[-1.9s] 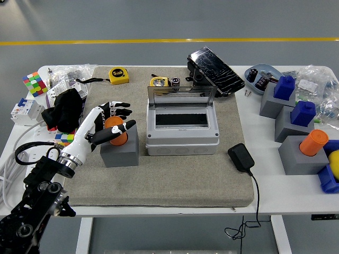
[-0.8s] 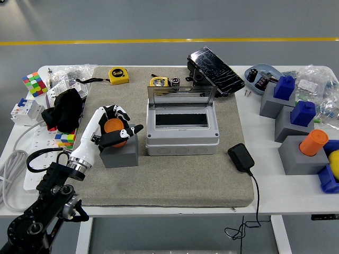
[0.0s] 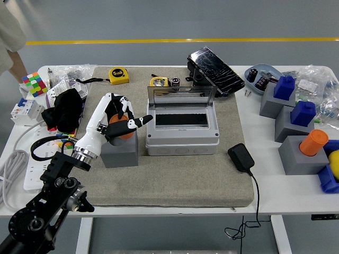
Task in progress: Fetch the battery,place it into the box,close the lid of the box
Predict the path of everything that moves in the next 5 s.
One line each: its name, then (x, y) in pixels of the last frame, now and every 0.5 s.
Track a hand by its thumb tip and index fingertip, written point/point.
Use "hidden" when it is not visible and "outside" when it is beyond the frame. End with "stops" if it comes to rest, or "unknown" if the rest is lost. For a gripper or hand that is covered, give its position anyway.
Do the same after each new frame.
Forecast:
orange cylindrical battery: (121, 126) (162, 115) (174, 119) (174, 120) (173, 121) (170, 122) (170, 121) (170, 120) (176, 120) (189, 123) (194, 124)
black and white robot hand: (152, 117)/(132, 116) (197, 122)/(174, 108) (212, 131)/(195, 110) (213, 131)/(197, 110) (213, 131)/(198, 111) (218, 130)/(205, 110) (223, 117)/(213, 95) (194, 119)/(184, 103) (183, 130)/(170, 119) (216, 139)/(204, 127) (224, 117)/(215, 100)
human hand: outside outside (43, 30)/(45, 40) (48, 39)/(47, 48) (81, 25)/(78, 33) (117, 26)/(113, 33) (170, 35)/(167, 44) (187, 20)/(184, 28) (182, 8)/(179, 13) (157, 13)/(155, 17) (136, 12)/(134, 15)

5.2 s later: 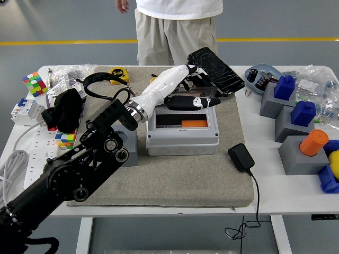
tinted transparent box lid: (182, 95) (182, 97) (183, 109) (183, 116) stops
black and white robot hand: (220, 101)/(211, 80) (208, 110)/(196, 88) (206, 127)/(193, 106) (212, 123)/(200, 105) (181, 93)/(174, 80) (126, 58)/(125, 49) (101, 51)/(102, 43) (97, 62)/(98, 54) (99, 75)/(100, 68) (100, 77)/(101, 70) (101, 77)/(101, 69)

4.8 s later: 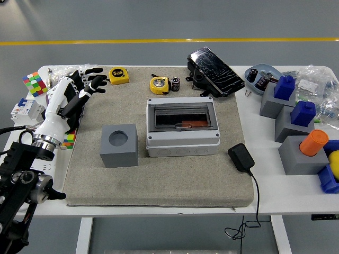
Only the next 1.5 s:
robot's left hand: (103, 78) (100, 78) (99, 77) (96, 84)

